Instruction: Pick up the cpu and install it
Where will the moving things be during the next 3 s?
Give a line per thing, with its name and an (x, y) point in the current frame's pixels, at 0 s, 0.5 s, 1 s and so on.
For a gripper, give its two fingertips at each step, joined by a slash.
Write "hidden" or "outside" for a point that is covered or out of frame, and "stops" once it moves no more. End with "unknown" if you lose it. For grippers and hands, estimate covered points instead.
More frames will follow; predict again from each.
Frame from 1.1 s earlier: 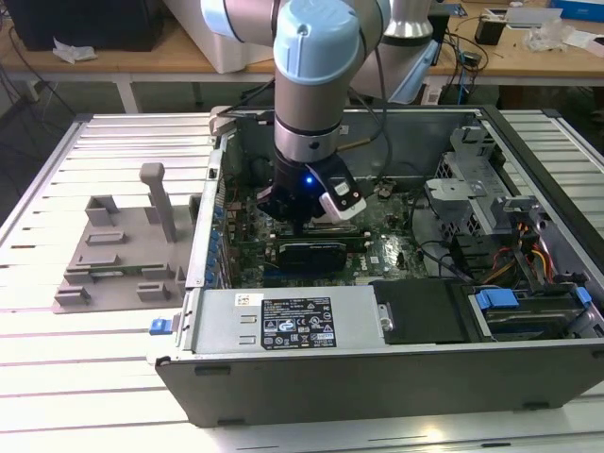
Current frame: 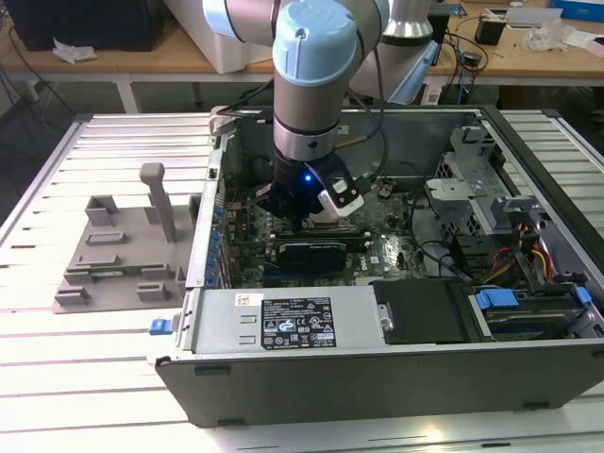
gripper: (296, 225)/(296, 225) (296, 220)/(296, 220) (303, 220)/(303, 220) (310, 221)/(309, 221) (320, 218)/(320, 218) (323, 209)/(323, 209) (324, 196)/(324, 196)

